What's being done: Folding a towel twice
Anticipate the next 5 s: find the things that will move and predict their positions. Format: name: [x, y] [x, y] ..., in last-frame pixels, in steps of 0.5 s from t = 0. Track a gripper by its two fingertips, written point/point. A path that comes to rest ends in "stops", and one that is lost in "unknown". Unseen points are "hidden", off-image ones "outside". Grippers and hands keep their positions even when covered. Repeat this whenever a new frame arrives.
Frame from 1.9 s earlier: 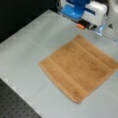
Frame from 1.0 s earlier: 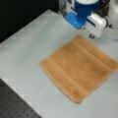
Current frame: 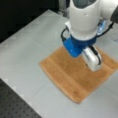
gripper: [78, 52]/[88, 66] [79, 70]/[84, 86] [78, 80]/[81, 98] [78, 86]/[78, 104] [77, 90]/[76, 108] [76, 93]/[76, 111] [78, 92]/[79, 110] [80, 91]/[81, 108] [79, 92]/[81, 110] [78, 94]/[80, 112] [78, 95]/[80, 112]

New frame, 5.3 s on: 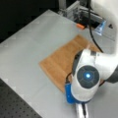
tan towel: [79, 68] [79, 68] [79, 67] [79, 66] [80, 64] [82, 62] [84, 61] [85, 60] [87, 59] [88, 58] [90, 58]
gripper: [78, 98]/[79, 109] [78, 102]/[78, 103] [77, 99]/[77, 100] [79, 94]/[79, 94] [88, 83]/[88, 84] [92, 76]/[92, 76] [96, 68]/[96, 69] [103, 63]/[103, 63] [106, 64]/[106, 65] [110, 64]/[110, 65] [115, 59]/[115, 59]

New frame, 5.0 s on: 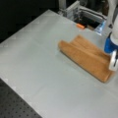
gripper: [115, 59]/[115, 59] [116, 54]/[116, 55] outside/[116, 57] [116, 60]/[116, 60] [116, 59]/[116, 59] outside outside outside outside [110, 57]/[110, 70] [108, 61]/[109, 77]

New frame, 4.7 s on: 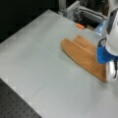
gripper: [107, 61]/[108, 75] [108, 60]/[110, 76] [107, 64]/[110, 80] [106, 69]/[110, 84] [105, 72]/[109, 87] [106, 73]/[110, 87] [104, 72]/[108, 87] [104, 72]/[107, 87] [104, 75]/[106, 84] [105, 79]/[105, 80] [104, 75]/[104, 76]

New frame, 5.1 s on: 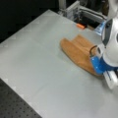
tan towel: [89, 56] [87, 54] [86, 52] [84, 51] [83, 50] [81, 49] [80, 48] [78, 46] [77, 45] [76, 45] [75, 46]
gripper: [103, 74]/[103, 75] [97, 65]/[98, 66] [93, 58]/[94, 59] [91, 51]/[91, 52] [86, 47]/[87, 47] [82, 44]/[82, 45] [78, 41]/[79, 41] [73, 38]/[74, 38] [69, 39]/[70, 39] [67, 41]/[68, 41] [66, 43]/[67, 43]

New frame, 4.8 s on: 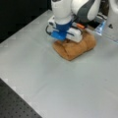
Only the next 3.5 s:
gripper: [67, 42]/[67, 42] [66, 43]/[67, 43] [63, 43]/[68, 45] [60, 42]/[71, 46] [58, 34]/[69, 38] [60, 25]/[73, 29] [65, 24]/[78, 27] [73, 27]/[86, 33]

